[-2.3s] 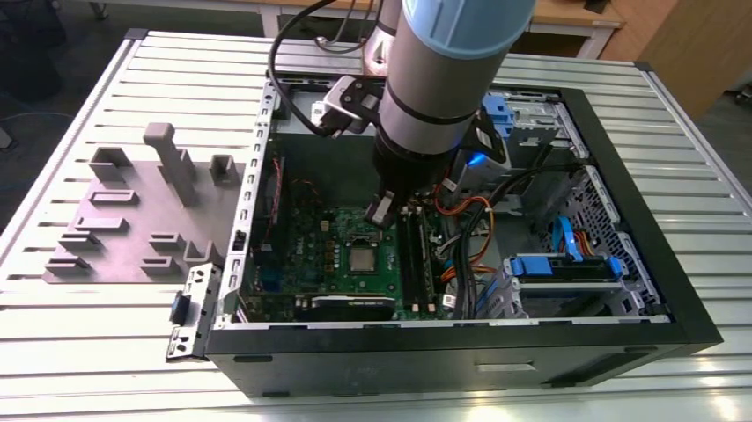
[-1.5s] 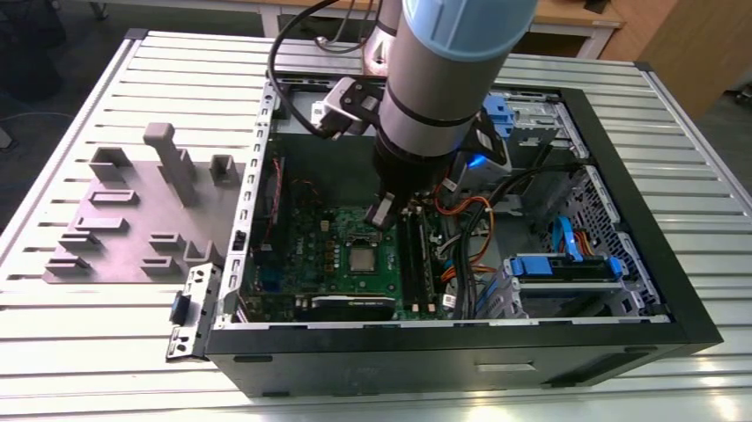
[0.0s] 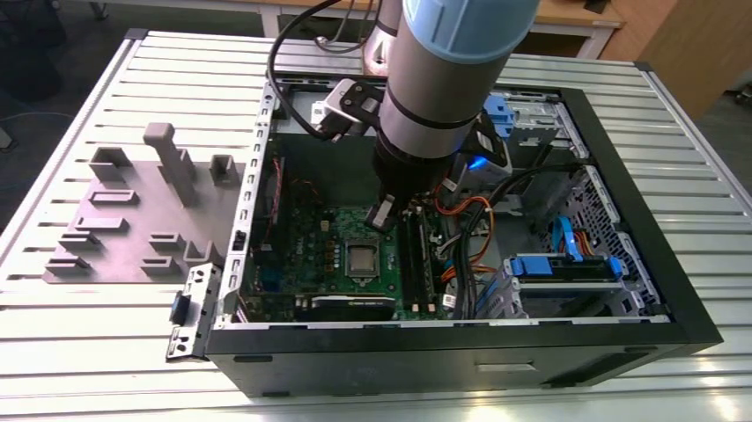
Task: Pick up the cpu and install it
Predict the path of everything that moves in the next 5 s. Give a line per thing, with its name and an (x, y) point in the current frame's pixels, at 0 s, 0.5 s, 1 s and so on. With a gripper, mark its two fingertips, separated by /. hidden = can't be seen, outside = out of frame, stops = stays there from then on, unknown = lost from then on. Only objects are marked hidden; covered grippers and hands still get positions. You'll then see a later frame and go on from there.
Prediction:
gripper: (393, 222)/(393, 222) (392, 223)/(392, 223) (385, 227)/(385, 228) (383, 236)/(383, 236) (378, 236)/(377, 237) (377, 237)/(377, 237) (377, 237)/(377, 237) (377, 237)/(377, 237) (376, 237)/(376, 237) (377, 235)/(377, 236) (379, 231)/(379, 232)

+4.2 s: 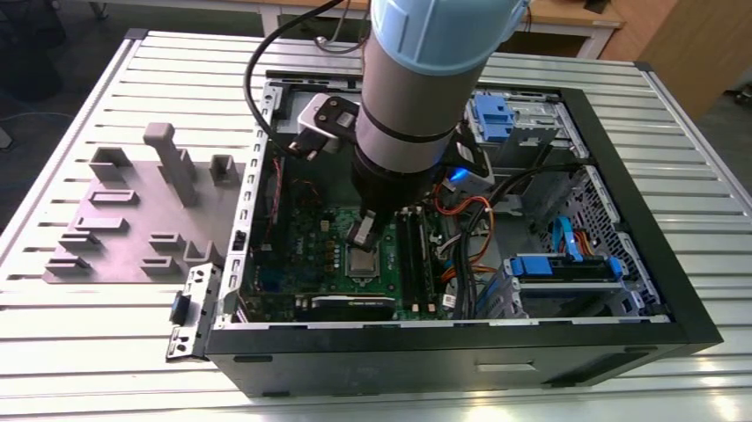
gripper: (376, 237)/(376, 237) (378, 234)/(378, 234) (380, 230)/(380, 230) (383, 225)/(382, 226) (386, 221)/(386, 221) (390, 217)/(390, 217) (391, 210)/(391, 211) (394, 207)/(394, 208) (398, 204)/(398, 205) stops

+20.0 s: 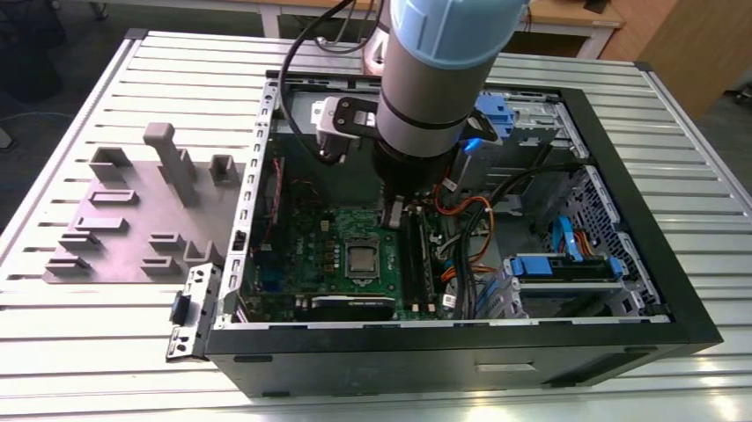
gripper: (394, 216)/(394, 217) (392, 217)/(392, 217) (391, 217)/(391, 218) (391, 219)/(391, 219) (391, 222)/(391, 222) (391, 224)/(391, 225) (391, 225)/(391, 226) (391, 226)/(391, 226) (391, 226)/(391, 226) (391, 226)/(391, 227) (391, 232)/(391, 233)

